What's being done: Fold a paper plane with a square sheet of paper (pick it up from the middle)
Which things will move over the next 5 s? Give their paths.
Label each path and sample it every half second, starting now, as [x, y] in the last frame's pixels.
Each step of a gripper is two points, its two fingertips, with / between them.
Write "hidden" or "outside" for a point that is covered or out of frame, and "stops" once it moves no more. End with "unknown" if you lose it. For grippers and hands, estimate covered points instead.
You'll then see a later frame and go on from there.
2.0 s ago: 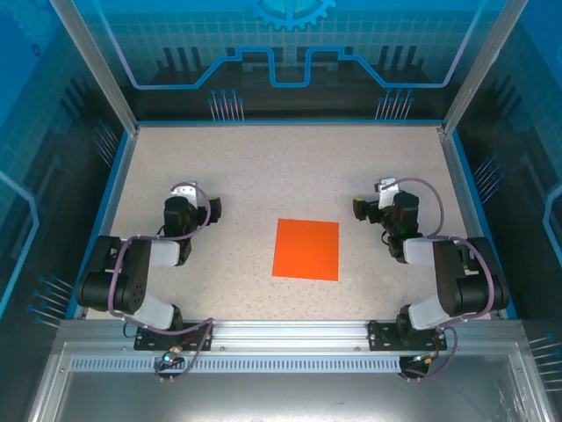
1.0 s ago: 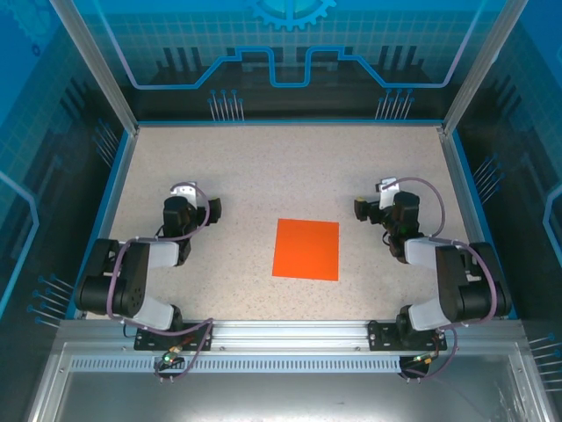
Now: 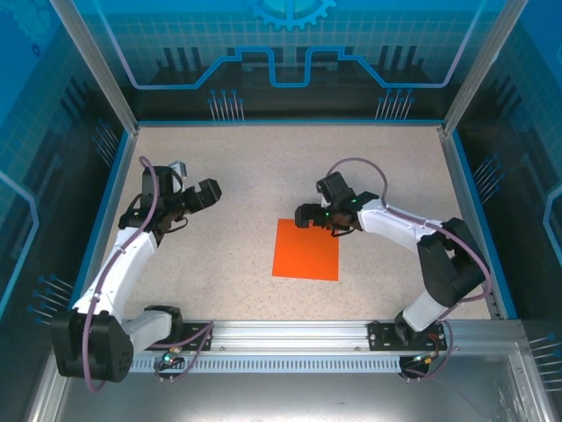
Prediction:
orange square sheet of paper: [306, 249] [304, 246] [300, 240] [295, 233] [291, 226] [292, 222] [290, 221] [271, 221] [282, 230] [294, 232] [297, 233]
robot's left gripper: [189, 200]/[215, 189] [193, 204]/[218, 193] [208, 214]/[232, 202] [216, 231]/[237, 214] [218, 232]/[239, 215] [218, 233]/[240, 216] [221, 235]/[243, 218] [228, 230]/[249, 213] [238, 234]/[260, 219] [260, 227]/[269, 219] [287, 226]/[287, 226]
robot's right gripper: [300, 220]/[328, 222] [291, 231]/[319, 234] [273, 209]/[300, 208] [275, 228]/[303, 220] [272, 228]/[300, 219] [275, 229]/[300, 221] [281, 225]/[292, 223] [264, 218]/[269, 219] [280, 232]/[292, 233] [292, 236]/[307, 234] [295, 236]/[308, 234]

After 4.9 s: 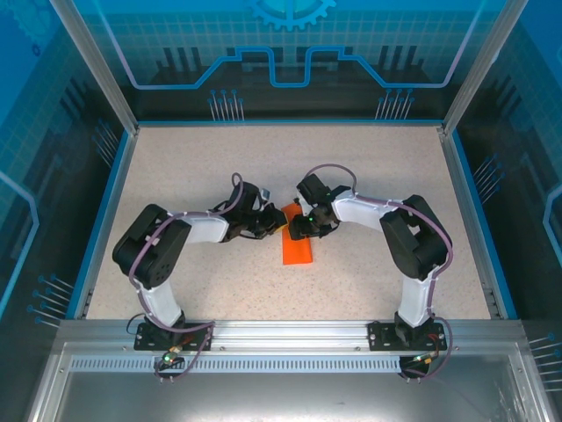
robot's left gripper: [286, 224]/[287, 223] [285, 229]/[285, 229] [283, 233]/[283, 232] [284, 232]/[284, 232] [277, 215]/[280, 213] [265, 222]/[268, 220] [248, 226]/[253, 222] [255, 226]/[260, 222] [271, 225]/[275, 221] [272, 225]/[276, 222] [276, 227]/[280, 223]
robot's right gripper: [295, 236]/[308, 234] [294, 236]/[307, 234] [298, 220]/[313, 221] [299, 232]/[310, 233] stops

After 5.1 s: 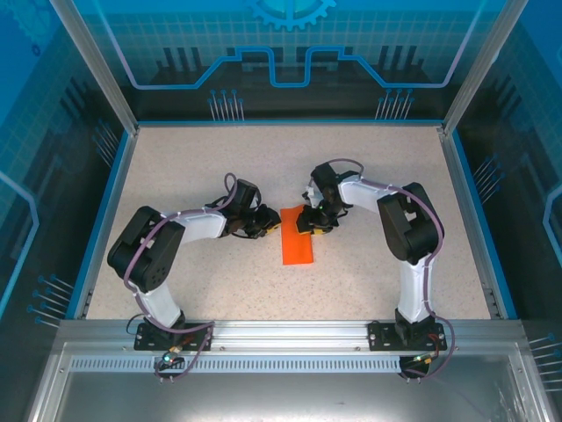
robot's left gripper: [276, 227]/[280, 224] [280, 226]/[283, 223] [283, 230]/[286, 228] [285, 231]/[288, 229] [287, 232]/[289, 230] [287, 232]/[289, 230] [286, 235]/[288, 233] stops
robot's right gripper: [302, 236]/[312, 236] [302, 236]/[312, 237] [302, 236]/[312, 237] [302, 236]/[312, 237] [301, 236]/[312, 237] [301, 236]/[312, 237] [301, 236]/[312, 237] [300, 233]/[312, 234] [301, 225]/[303, 225] [298, 234]/[298, 234] [308, 232]/[308, 232]

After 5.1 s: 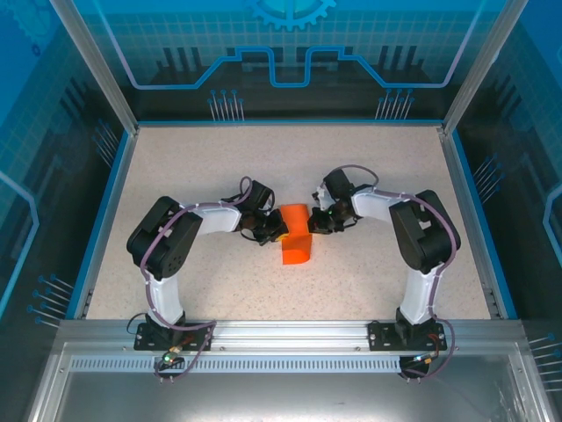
robot's right gripper: [310, 232]/[310, 232] [298, 226]/[298, 226] [308, 225]/[308, 225] [303, 214]/[303, 214] [305, 213]/[305, 213] [313, 205]/[313, 205] [306, 237]/[306, 237] [309, 244]/[309, 244] [306, 248]/[306, 248] [309, 257]/[309, 257] [318, 270]/[318, 270]

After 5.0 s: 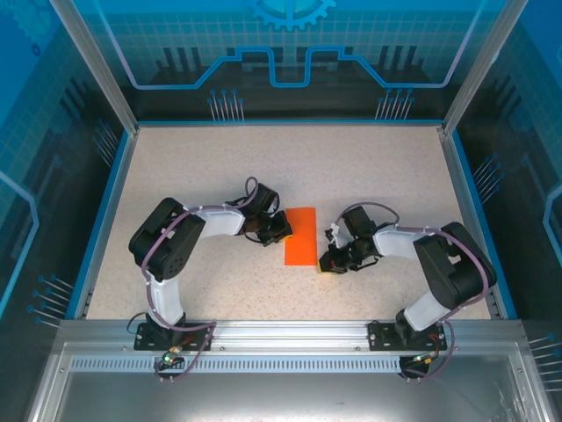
orange square sheet of paper: [300, 236] [298, 233] [284, 227] [279, 223] [288, 221] [296, 220] [295, 226] stops
robot's left gripper: [289, 238]/[289, 238] [287, 229]/[287, 229] [256, 218]/[259, 216] [244, 235]/[249, 232] [256, 235]/[260, 232] [270, 242]/[273, 239] [295, 247]/[295, 247] [295, 242]/[295, 242] [297, 240]/[297, 240] stops
robot's right gripper: [319, 271]/[319, 271] [308, 232]/[308, 232] [285, 239]/[285, 239] [272, 219]/[272, 219] [284, 201]/[284, 201] [310, 213]/[310, 213] [309, 223]/[309, 223] [299, 229]/[299, 229] [300, 231]/[300, 231] stops

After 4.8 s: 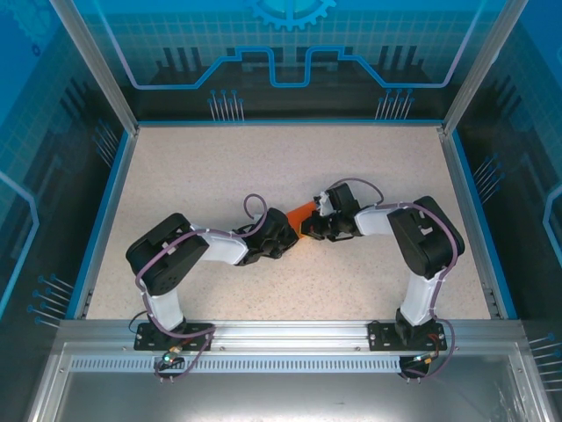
robot's left gripper: [295, 238]/[295, 238] [294, 239]/[294, 239] [290, 241]/[290, 241] [287, 239]/[287, 239] [285, 238]/[285, 238] [293, 228]/[293, 228] [290, 234]/[290, 234] [276, 240]/[276, 240] [267, 245]/[267, 245] [262, 245]/[262, 245] [243, 227]/[247, 223]
robot's right gripper: [300, 232]/[300, 232] [302, 234]/[302, 234] [323, 222]/[323, 222] [329, 211]/[329, 211] [303, 231]/[303, 231] [305, 232]/[305, 232] [305, 232]/[305, 232] [306, 233]/[306, 233] [306, 233]/[306, 233] [306, 232]/[306, 232] [300, 224]/[300, 225]

